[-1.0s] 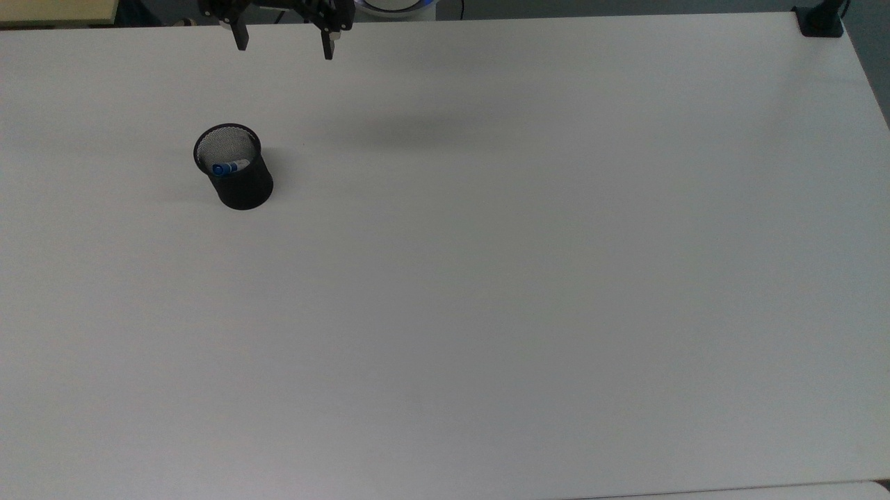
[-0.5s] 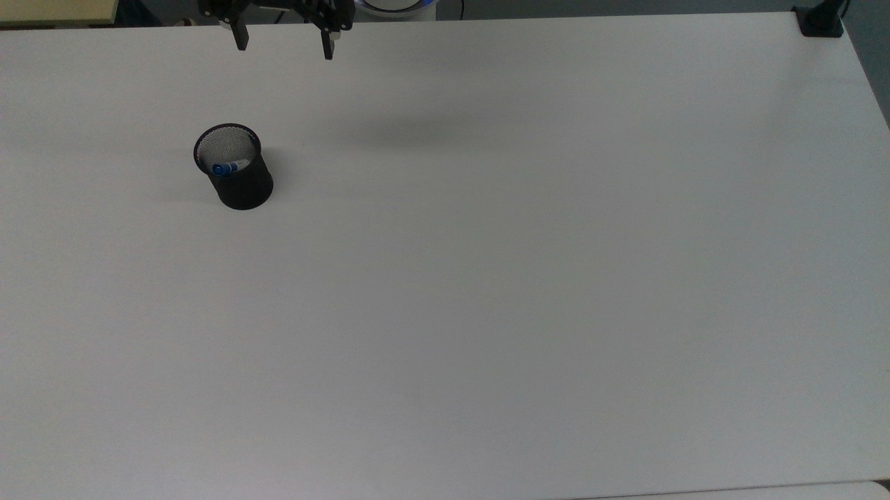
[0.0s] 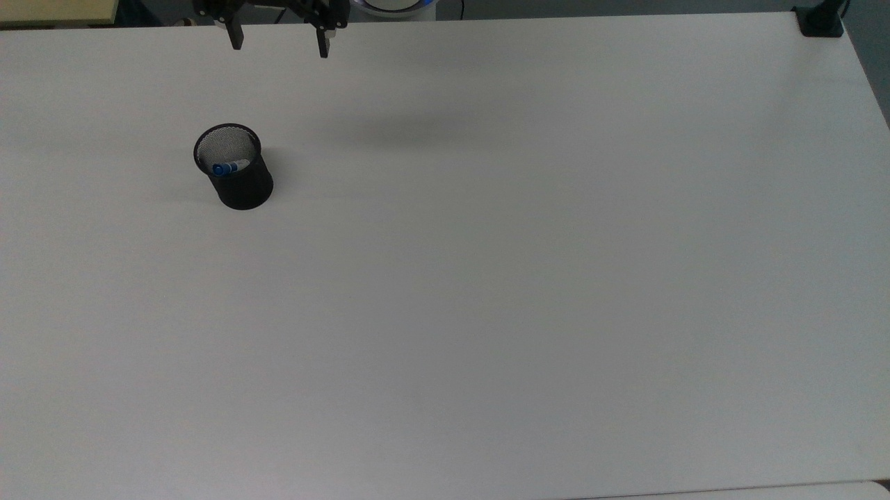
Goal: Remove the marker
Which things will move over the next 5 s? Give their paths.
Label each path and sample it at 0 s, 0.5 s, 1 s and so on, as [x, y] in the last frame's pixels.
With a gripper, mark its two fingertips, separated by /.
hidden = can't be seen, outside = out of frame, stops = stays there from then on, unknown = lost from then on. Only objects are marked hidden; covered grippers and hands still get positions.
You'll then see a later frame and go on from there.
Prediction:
blue and white marker: [234, 168] [234, 168] [234, 168] [234, 168] [230, 167] [219, 156] [208, 105] [234, 87] [290, 150] [301, 183] [309, 199]
gripper: [242, 45]/[321, 52] [213, 38]/[288, 30] [185, 103]/[258, 98] [176, 149]/[242, 149] [192, 170]/[236, 171] [207, 172]/[219, 173] [169, 93]/[182, 94] [224, 95]/[238, 95] [285, 168]/[297, 167] [296, 208]/[307, 208] [303, 231]/[317, 232]

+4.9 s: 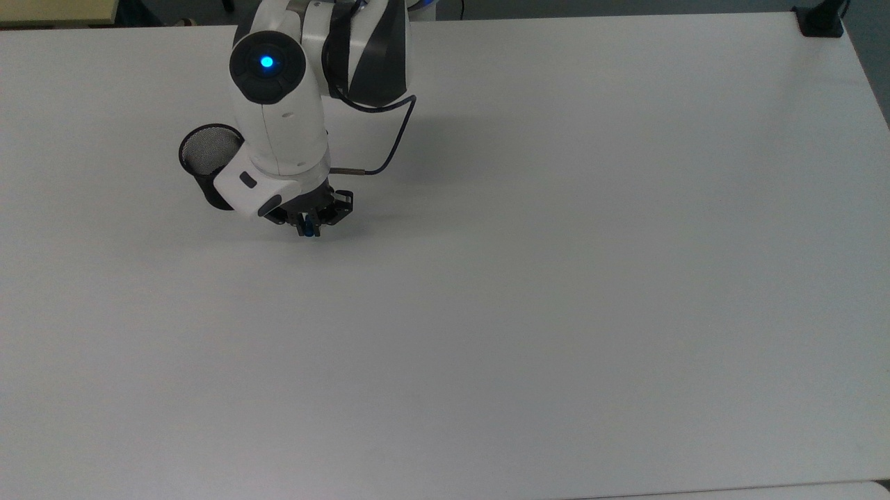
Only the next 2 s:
gripper: [304, 230]/[316, 230] [275, 229]/[332, 231] [242, 141]/[315, 152] [239, 30]/[316, 44] [232, 21]/[308, 33]

